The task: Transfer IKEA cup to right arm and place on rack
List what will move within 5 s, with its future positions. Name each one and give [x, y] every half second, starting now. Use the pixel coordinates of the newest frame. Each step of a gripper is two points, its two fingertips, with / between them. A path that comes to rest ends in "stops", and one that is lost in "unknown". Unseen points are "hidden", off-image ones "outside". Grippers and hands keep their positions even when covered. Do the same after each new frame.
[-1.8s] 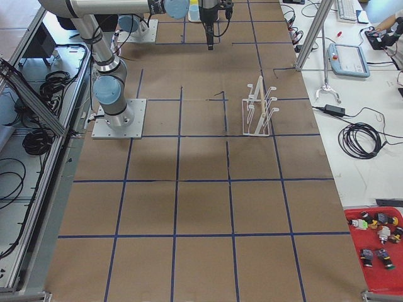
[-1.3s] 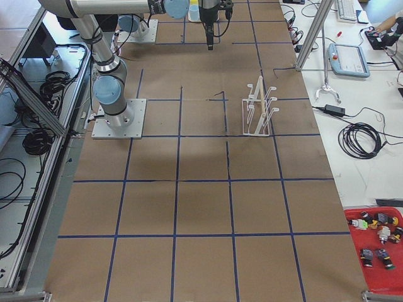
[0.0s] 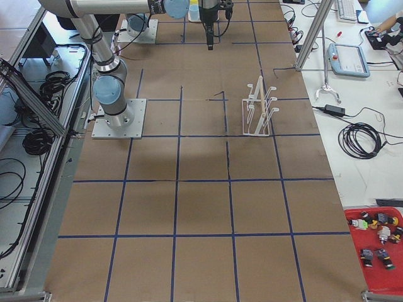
robot's left gripper: outside outside outside [215, 4]/[215, 11] [212, 10]/[212, 17] [213, 10]/[213, 15] [215, 11]/[215, 12] [220, 3]/[220, 4] outside outside outside
robot's right gripper: [211, 37]/[211, 50] [211, 37]/[211, 49] [212, 38]/[212, 50] [212, 38]/[212, 51] [212, 38]/[212, 51] [212, 39]/[213, 51] [213, 38]/[213, 51] [217, 36]/[217, 48] [230, 24]/[230, 39] [237, 14]/[234, 33] [233, 13]/[227, 33]

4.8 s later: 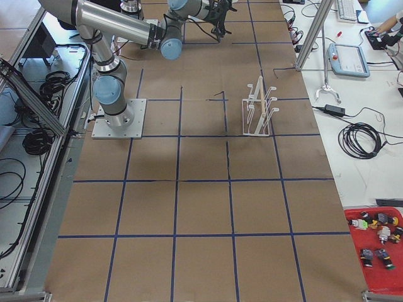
white cup: hidden [248, 1] [244, 6] [238, 14] [230, 21] [229, 23] [229, 23] [230, 23] [230, 23] [232, 23] [237, 25]
robot's left gripper: outside outside [242, 2]/[242, 2] [232, 12]/[231, 12] [224, 20]/[224, 20] [222, 20]/[221, 21] [222, 20]/[221, 20] [222, 20]/[221, 20] [222, 20]/[221, 20] [224, 19]/[221, 20] [228, 16]/[217, 17]
robot's right gripper: [236, 13]/[231, 33] [228, 15]/[221, 33] [225, 19]/[218, 36] [223, 20]/[215, 35] [227, 18]/[218, 33] [234, 19]/[225, 33] [238, 18]/[228, 32] [238, 18]/[229, 32] [238, 19]/[231, 30] stops

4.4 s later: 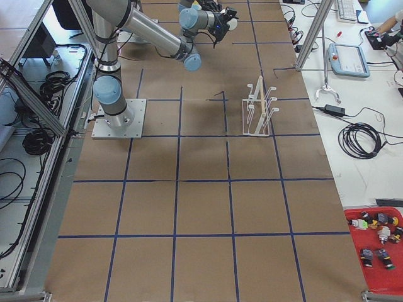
white cup: [230, 23] [236, 25] [241, 27] [247, 30] [260, 42] [273, 54] [275, 63] [278, 72] [279, 78] [278, 81] [274, 90]
robot's left gripper: [223, 20]/[222, 20] [227, 17]/[217, 18] [231, 12]/[220, 13] [239, 4]/[232, 5] outside outside outside outside outside outside outside
robot's right gripper: [238, 19]/[231, 29] [238, 19]/[232, 29] [240, 19]/[234, 28] [254, 25]/[249, 37] [267, 42]/[265, 55] [279, 51]/[280, 63] [285, 62]/[286, 73] [286, 71]/[287, 82] [287, 76]/[288, 86] [285, 78]/[286, 88] [282, 80]/[283, 91]

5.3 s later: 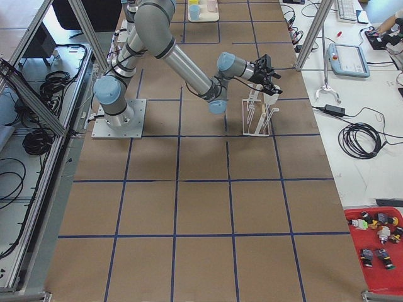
light blue cup: [194, 12] [194, 12] [194, 12] [194, 12] hidden hidden hidden hidden hidden hidden [244, 1]
robot's left gripper: outside outside/[194, 4] [194, 7]/[193, 13] [193, 9]/[193, 16] [195, 10]/[194, 17] [196, 11]/[195, 15] [198, 10]/[198, 10] outside outside outside outside
robot's right gripper: [281, 78]/[282, 92] [281, 68]/[283, 82] [279, 42]/[282, 56] [267, 14]/[269, 32] [260, 5]/[258, 25] [252, 4]/[247, 24] [248, 8]/[241, 27] [247, 9]/[241, 27] [247, 10]/[241, 28] [247, 11]/[240, 29] [239, 14]/[232, 32]

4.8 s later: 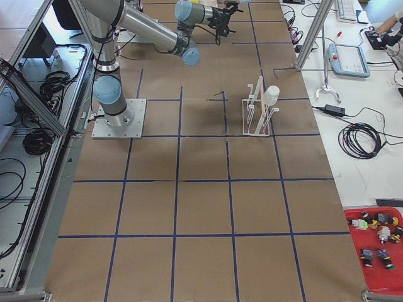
light blue cup: [244, 0] [243, 2] [242, 4] [237, 7] [232, 11] [226, 14] stops
robot's left gripper: outside outside outside [228, 9]/[228, 9] [221, 12]/[221, 12] stops
robot's right gripper: [243, 13]/[236, 31] [233, 16]/[227, 33] [231, 16]/[224, 33] [231, 14]/[222, 28] [231, 15]/[221, 29] [231, 12]/[221, 26] [232, 11]/[222, 24] [235, 10]/[225, 23] [236, 10]/[227, 23] stops

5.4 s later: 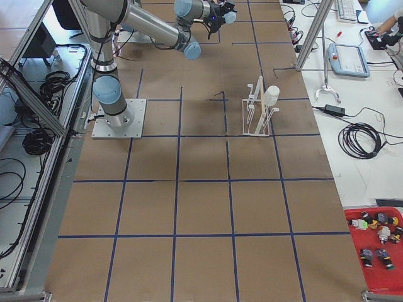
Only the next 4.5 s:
light blue cup: [229, 16] [239, 24] [250, 32] [262, 45] [273, 62] [281, 76] [281, 87] [281, 97] [279, 107] [274, 115]
robot's left gripper: [227, 6]/[217, 7] outside outside outside/[228, 1] outside stops
robot's right gripper: [236, 12]/[230, 22] [248, 15]/[241, 26] [259, 25]/[254, 39] [267, 41]/[266, 54] [279, 58]/[280, 69] [290, 76]/[292, 87] [292, 91]/[292, 102] [291, 97]/[291, 108] [287, 100]/[287, 110] [284, 98]/[285, 112]

